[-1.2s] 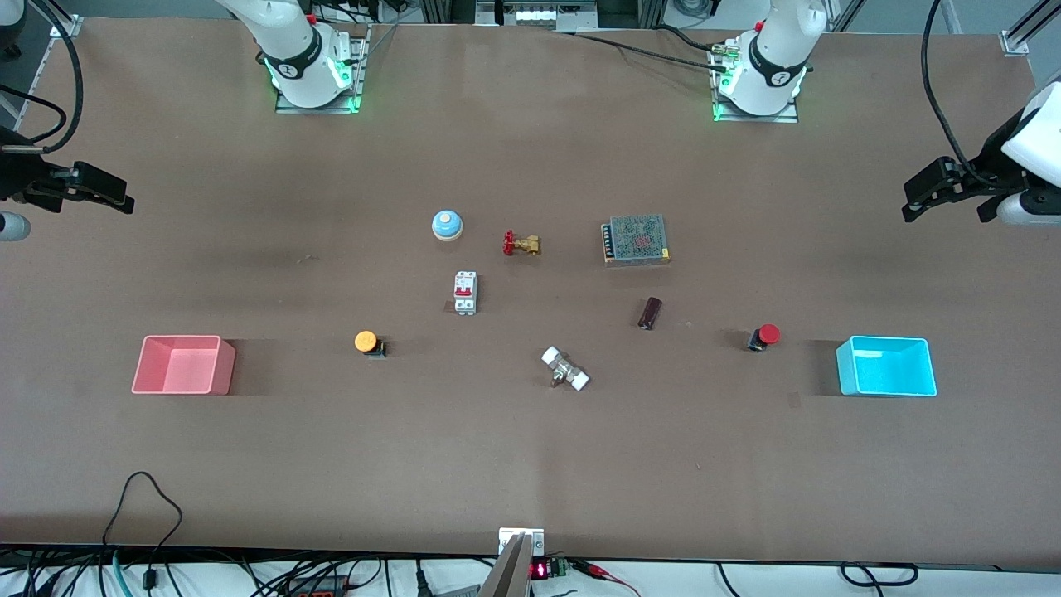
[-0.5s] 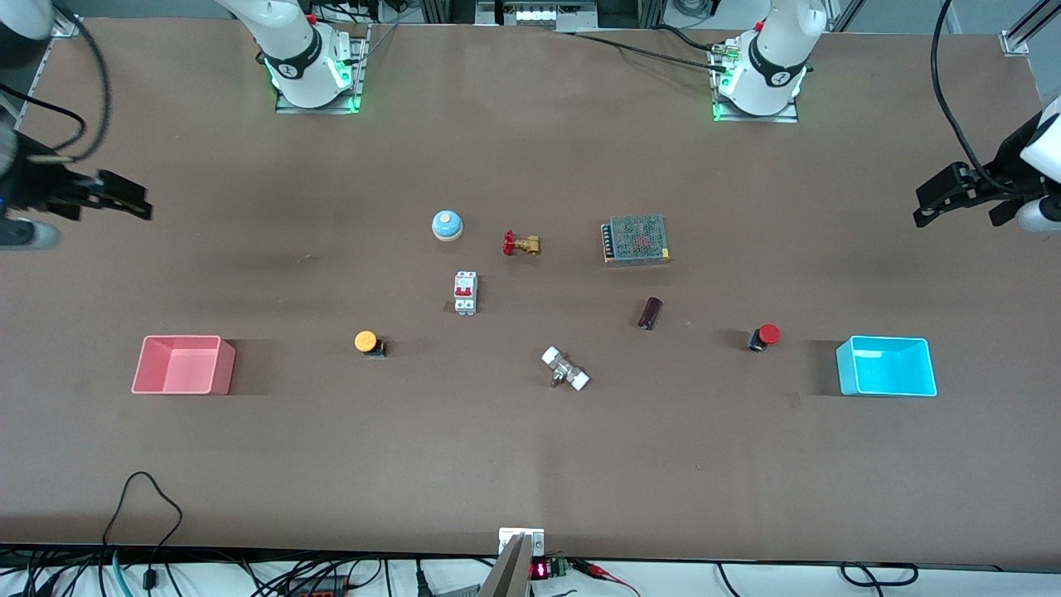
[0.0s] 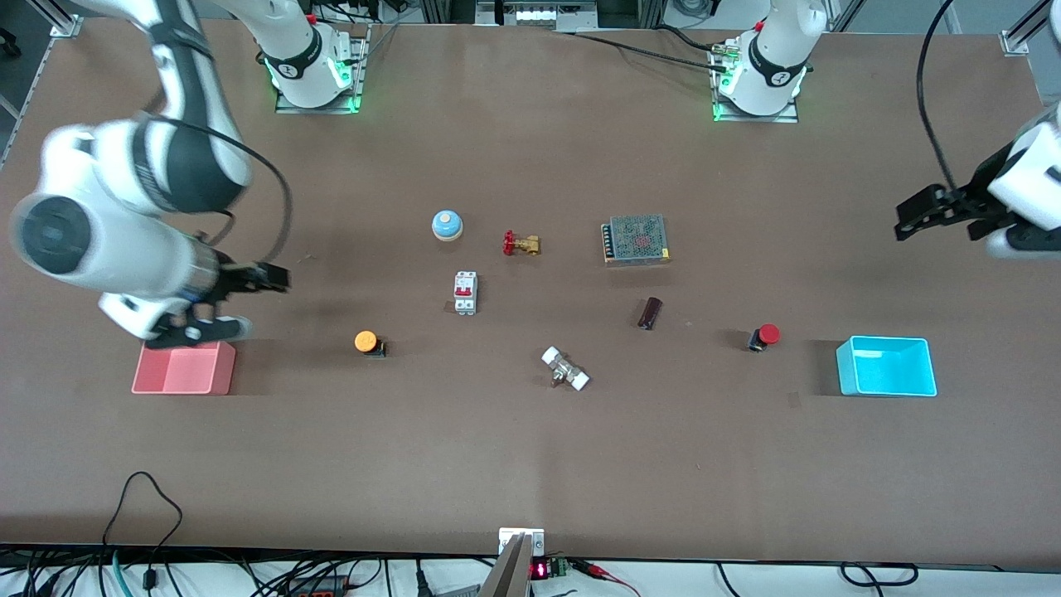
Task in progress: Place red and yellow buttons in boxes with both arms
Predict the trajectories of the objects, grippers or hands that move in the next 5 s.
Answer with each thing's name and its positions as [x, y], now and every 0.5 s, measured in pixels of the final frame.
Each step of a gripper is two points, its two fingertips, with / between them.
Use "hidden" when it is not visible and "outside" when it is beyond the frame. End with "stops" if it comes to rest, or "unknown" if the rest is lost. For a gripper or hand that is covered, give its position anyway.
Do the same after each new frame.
yellow push button: [370, 343] [370, 343] [370, 343] [370, 343] [370, 343] [370, 343] [369, 344] [312, 351] [222, 360] [194, 358] [181, 359]
red push button: [764, 337] [764, 337] [764, 337] [764, 337] [764, 337] [764, 337] [766, 339] [796, 350] [840, 361] [876, 357] [886, 356]
robot's left gripper: [899, 234]/[966, 234] [836, 285]/[896, 286] [772, 334]/[823, 333] [752, 346]/[798, 344] [747, 343]/[791, 342] [751, 340]/[780, 339] [755, 339]/[775, 338] [780, 358]/[801, 356] [841, 366]/[863, 363] [881, 361]/[903, 360] [878, 357]/[900, 357]
robot's right gripper: [225, 294]/[279, 286] [299, 327]/[349, 323] [327, 341]/[375, 337] [343, 344]/[388, 341] [345, 345]/[390, 342] [351, 345]/[386, 343] [360, 344]/[379, 343] [329, 360]/[350, 359] [198, 358]/[220, 360] [168, 352]/[189, 354] [172, 359]/[193, 361]

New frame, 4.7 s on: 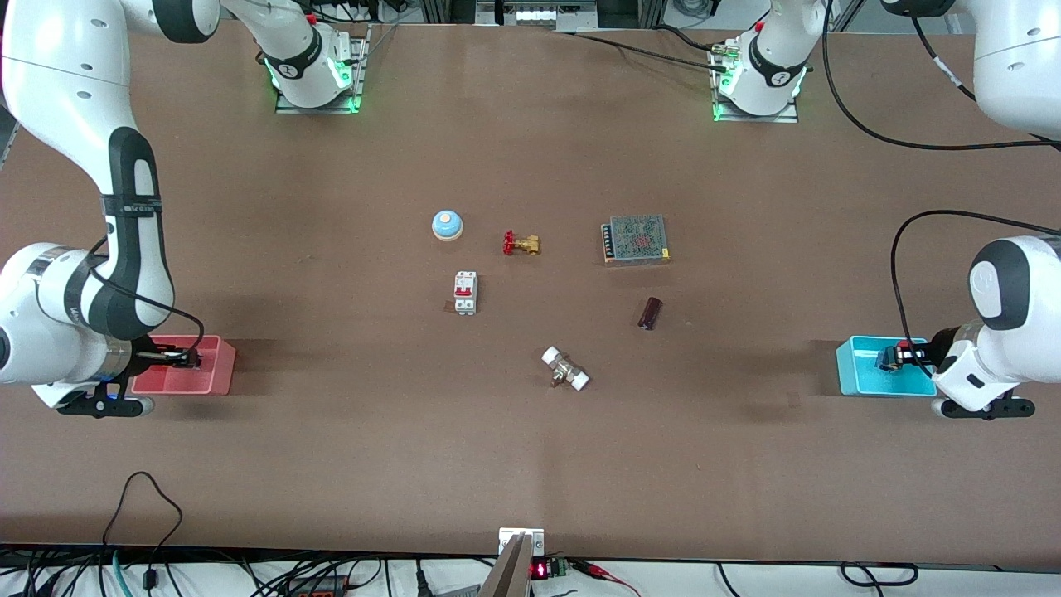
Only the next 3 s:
robot's left gripper: [891, 357]/[913, 356] [868, 360]/[889, 359] [867, 360]/[893, 361] [862, 374]/[912, 376] [884, 370]/[942, 372] [923, 314]/[991, 317] [955, 247]/[1032, 251]
robot's right gripper: [173, 356]/[194, 357] [175, 357]/[195, 359] [178, 360]/[198, 362] [158, 366]/[204, 370] [116, 346]/[168, 349] [108, 312]/[167, 309] [73, 240]/[135, 237]

